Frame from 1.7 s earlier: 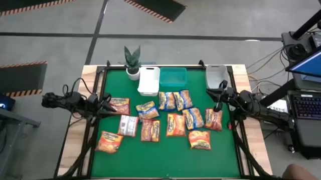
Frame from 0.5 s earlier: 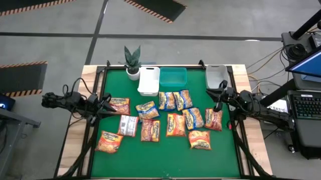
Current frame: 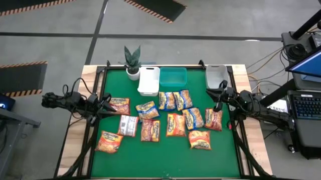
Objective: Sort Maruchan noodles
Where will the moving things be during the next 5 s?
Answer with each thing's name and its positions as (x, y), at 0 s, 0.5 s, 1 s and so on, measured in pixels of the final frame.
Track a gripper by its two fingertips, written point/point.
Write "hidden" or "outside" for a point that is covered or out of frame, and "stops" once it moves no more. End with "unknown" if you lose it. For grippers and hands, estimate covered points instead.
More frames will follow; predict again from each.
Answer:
robot's left gripper: (116, 112)/(115, 114) (116, 112)/(115, 114) (116, 112)/(115, 114) (116, 112)/(115, 114) (116, 112)/(115, 114) (116, 112)/(115, 114) (116, 112)/(115, 114) (116, 112)/(115, 114) (117, 112)/(116, 115) (103, 100)/(101, 104) (101, 99)/(99, 102)

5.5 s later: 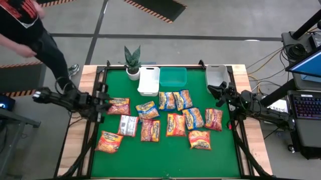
blue noodle packet: (183, 100) (183, 100) (183, 100) (183, 100) (183, 100) (183, 100) (183, 100) (183, 100) (183, 100) (181, 102) (177, 104)
robot's left gripper: (115, 99)/(115, 103) (132, 96)/(132, 99) (151, 97)/(151, 100) (159, 102)/(159, 104) (160, 105)/(161, 108) (162, 107)/(162, 109) (163, 107)/(164, 110) (168, 103)/(168, 105) (174, 105)/(174, 107) (173, 104)/(174, 107) (173, 107)/(174, 110)
robot's right gripper: (205, 88)/(206, 87) (207, 85)/(207, 84) (202, 84)/(203, 83) (191, 85)/(192, 84) (191, 92)/(192, 91) (189, 95)/(190, 94) (186, 98)/(191, 95) (184, 97)/(191, 93) (183, 97)/(189, 94) (175, 102)/(180, 99) (180, 102)/(185, 99)

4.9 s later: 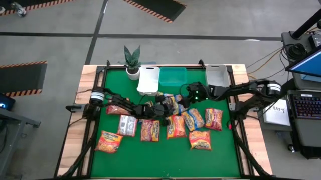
blue noodle packet: (178, 105) (176, 104) (174, 104) (174, 102) (174, 101) (176, 95) (178, 85) (179, 75) (181, 70) (191, 73) (211, 71)
robot's left gripper: (174, 107)/(174, 109) (172, 108)/(172, 110) (171, 108)/(172, 110) (172, 108)/(172, 111) (165, 105)/(166, 108) (155, 98)/(156, 100) (143, 85)/(144, 88) stops
robot's right gripper: (178, 102)/(183, 99) (178, 103)/(184, 99) (173, 107)/(176, 104) (174, 105)/(175, 104) (174, 102)/(175, 102) (174, 95)/(174, 94) (174, 83)/(175, 82) (178, 74)/(179, 73) (179, 67)/(180, 66) (189, 70)/(191, 70) (211, 67)/(212, 67)

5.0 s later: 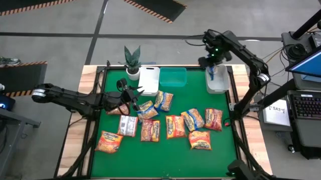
blue noodle packet: (211, 71) (215, 75) (211, 80) (210, 79) (210, 78) (210, 78) hidden hidden hidden hidden hidden
robot's left gripper: (142, 87)/(143, 89) (142, 87)/(143, 90) (142, 87)/(143, 90) (142, 87)/(143, 89) (142, 87)/(143, 89) (144, 93)/(145, 95) (129, 101)/(130, 103) (120, 96)/(123, 99) (120, 96)/(122, 100) (120, 99)/(123, 102) (122, 101)/(122, 101)
robot's right gripper: (211, 67)/(212, 67) (213, 71)/(215, 70) (209, 76)/(210, 76) (207, 74)/(210, 74) (207, 67)/(211, 67) (199, 70)/(202, 68) (186, 79)/(188, 76) stops

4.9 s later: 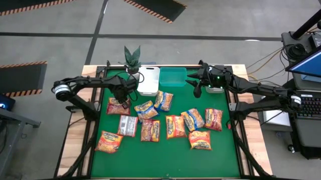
dark red noodle packet: (118, 106) (120, 108) (120, 107) (121, 107) hidden hidden hidden (135, 116) stops
white and red noodle packet: (128, 125) (128, 127) (128, 127) (128, 127) (130, 131) (131, 134) stops
robot's left gripper: (121, 100)/(122, 101) (125, 103)/(125, 103) (135, 114)/(135, 114) (125, 111)/(125, 111) (131, 113)/(131, 113) (138, 114)/(138, 114) (128, 110)/(129, 111) (124, 109)/(132, 111) (124, 108)/(133, 110) (126, 109)/(135, 111) (130, 109)/(133, 110)

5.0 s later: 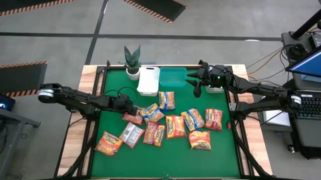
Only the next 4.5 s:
dark red noodle packet: (134, 115) (137, 107) (144, 100) (145, 91) (145, 85) (148, 84) (146, 83) (143, 84) (141, 84) (141, 95)
robot's left gripper: (130, 109)/(133, 110) (129, 103)/(129, 103) (143, 93)/(143, 93) (143, 84)/(143, 85) (140, 81)/(140, 81) (142, 79)/(142, 79) (140, 79)/(140, 80) (138, 79)/(138, 79) (135, 80)/(135, 80) (138, 92)/(138, 92)

